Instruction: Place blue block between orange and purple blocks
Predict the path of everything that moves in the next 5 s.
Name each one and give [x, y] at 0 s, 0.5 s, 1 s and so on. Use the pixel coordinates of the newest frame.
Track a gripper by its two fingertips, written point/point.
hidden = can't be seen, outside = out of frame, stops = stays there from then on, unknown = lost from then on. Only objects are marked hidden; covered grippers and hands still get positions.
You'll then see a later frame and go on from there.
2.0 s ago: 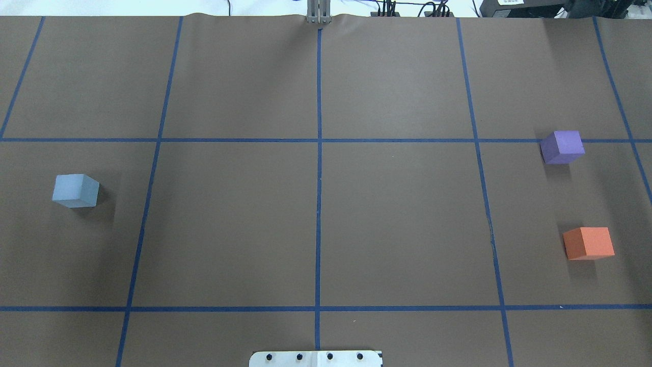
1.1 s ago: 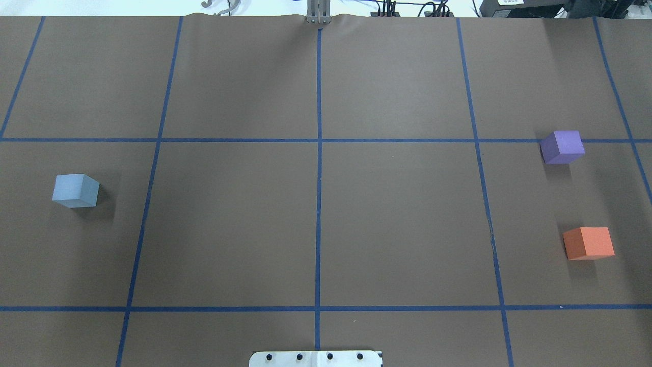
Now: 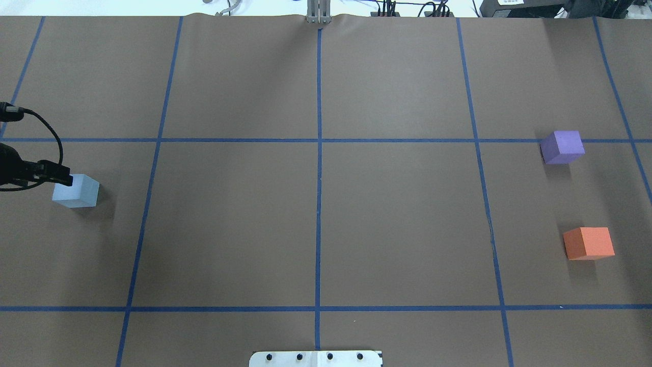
light blue block: [76, 191] [76, 191] [76, 191] [77, 191] [80, 191] [132, 164] [248, 164] [308, 170] [317, 173] [320, 176] [323, 178]
robot's left gripper: [28, 181]/[69, 181] [40, 190]/[81, 190] [51, 187]/[90, 187] [56, 191]/[93, 191] [71, 191]/[95, 191] [117, 163]/[142, 161] [244, 164]/[269, 160] [300, 166]/[324, 163] [307, 178]/[331, 176] [309, 177]/[337, 176] [282, 154]/[320, 149]
robot's right gripper: outside outside outside outside outside outside outside outside outside [533, 59]/[579, 72] [397, 93]/[449, 105]

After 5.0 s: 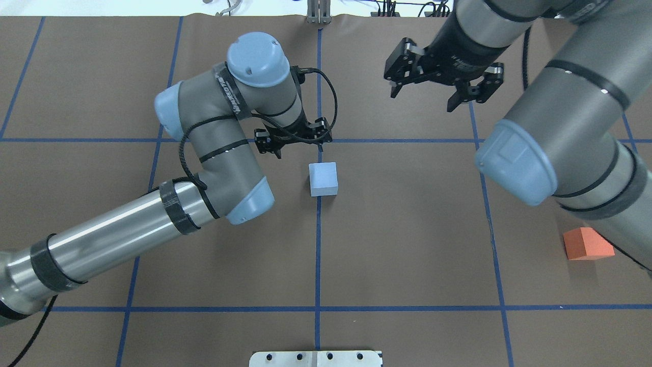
light blue block: [323, 178] [323, 178] [323, 178] [323, 178] [323, 178] [324, 177] [327, 175] [384, 166] [490, 153] [561, 161] [585, 170]
robot's left gripper: [283, 155]/[321, 149] [182, 135]/[220, 133] [65, 115]/[104, 118] [38, 109]/[78, 113] [36, 110]/[75, 113] [36, 111]/[75, 114] [32, 112]/[71, 115] [13, 110]/[53, 114] outside outside outside
robot's right gripper: [399, 93]/[450, 105] [317, 124]/[367, 132] [299, 146]/[342, 148] [306, 168]/[346, 165] [305, 174]/[343, 170] [305, 180]/[341, 176] [310, 178]/[334, 176] [361, 164]/[389, 162] [472, 150]/[500, 145] [547, 160]/[572, 157] [570, 170]/[594, 167]

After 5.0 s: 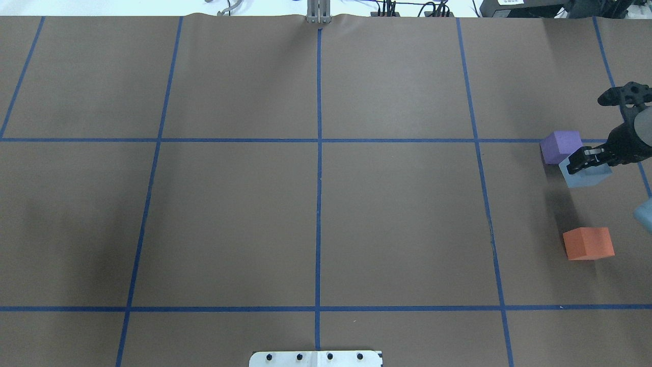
light blue block: [585, 170] [577, 184] [577, 192] stops
robot's right gripper: [570, 170]/[594, 167] [563, 182]/[588, 182] [562, 190]/[587, 190] [557, 191]/[595, 189] [571, 175]/[611, 175] outside outside outside outside outside outside

